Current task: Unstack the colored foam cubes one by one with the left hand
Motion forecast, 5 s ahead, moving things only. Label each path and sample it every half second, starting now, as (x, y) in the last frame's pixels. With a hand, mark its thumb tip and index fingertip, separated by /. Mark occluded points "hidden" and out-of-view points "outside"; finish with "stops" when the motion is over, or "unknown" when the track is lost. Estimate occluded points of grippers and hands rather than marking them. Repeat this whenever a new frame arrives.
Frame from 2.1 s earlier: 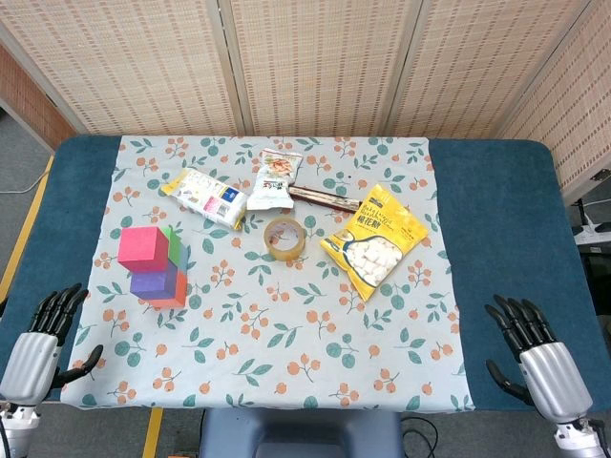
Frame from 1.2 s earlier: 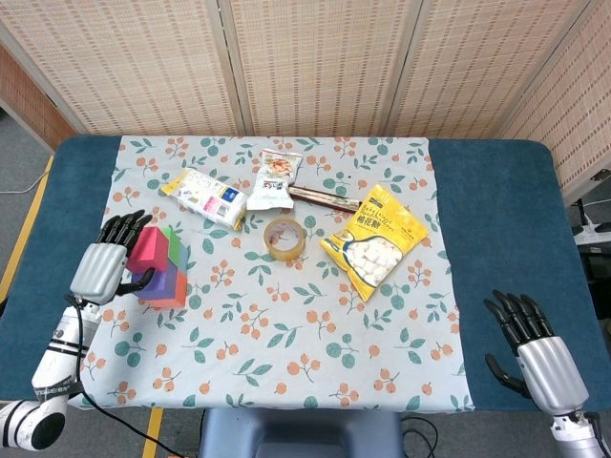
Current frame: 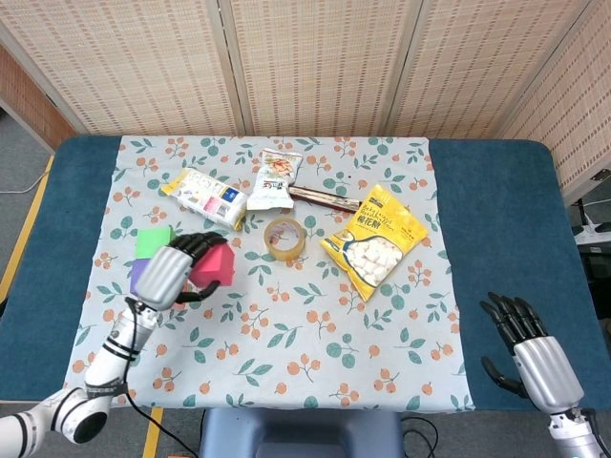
pink foam cube: (212, 265) (282, 312) (293, 312) stops
purple foam cube: (154, 279) (154, 279) (154, 279) (154, 279) (154, 279) (154, 279) (183, 280) (226, 283) (226, 284) (227, 285) (232, 284)
orange foam cube: hidden (167, 288) (167, 288) (167, 288) (167, 288) (167, 288) (179, 287) (197, 286) stops
left robot hand: (218, 282)/(226, 239) (284, 327)/(300, 291) (282, 328)/(299, 281) (237, 316)/(253, 267) (191, 306)/(201, 258) (138, 313)/(140, 262) (167, 316)/(172, 265) (218, 312)/(229, 262) (228, 307)/(241, 260) (228, 305)/(238, 259) (235, 302)/(242, 254)

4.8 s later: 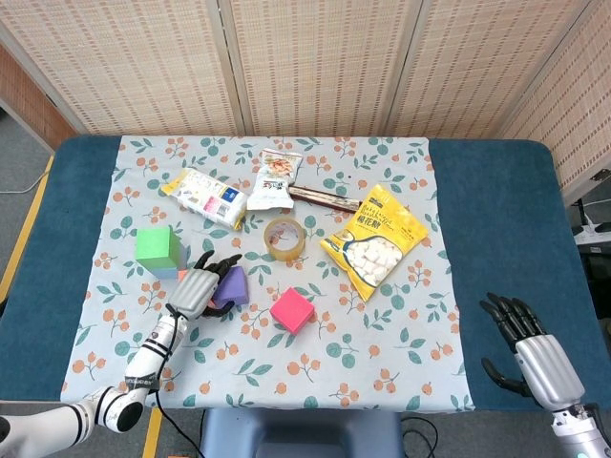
purple foam cube: (229, 285) (236, 281) (224, 331) (216, 350) stops
green foam cube: (158, 247) (158, 247) (158, 247) (158, 247) (158, 247) (160, 243) (166, 244) (168, 239) (211, 240) (242, 246) (212, 239)
left robot hand: (233, 302)/(241, 256) (238, 301)/(245, 252) (225, 350)/(238, 301) (214, 364)/(229, 312) (173, 300)/(182, 248) (157, 265)/(161, 215) (167, 263)/(169, 213) (171, 257)/(171, 211) (212, 259)/(216, 213) (243, 264)/(252, 221) (214, 256)/(217, 214)
right robot hand: (483, 360)/(481, 302) (483, 360)/(481, 302) (480, 366)/(475, 309) (479, 368)/(473, 311) (475, 373)/(467, 316) (475, 374)/(465, 318) (477, 373)/(467, 317) (477, 373)/(467, 317) (475, 371)/(467, 315) (479, 366)/(474, 309) (475, 368)/(469, 311)

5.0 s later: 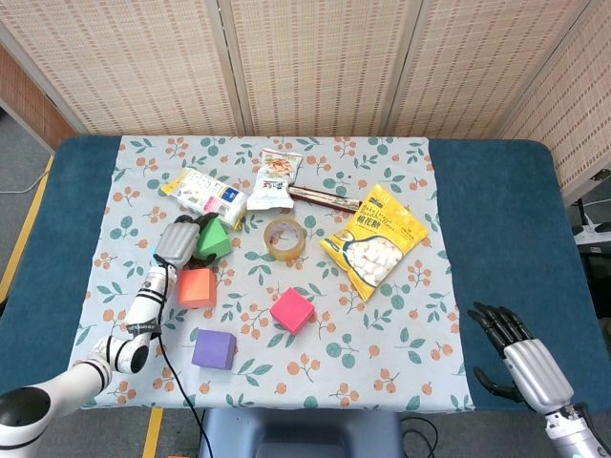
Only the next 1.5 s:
left robot hand: (214, 256)/(217, 214) (222, 255)/(228, 213) (219, 260)/(226, 214) (207, 273)/(215, 220)

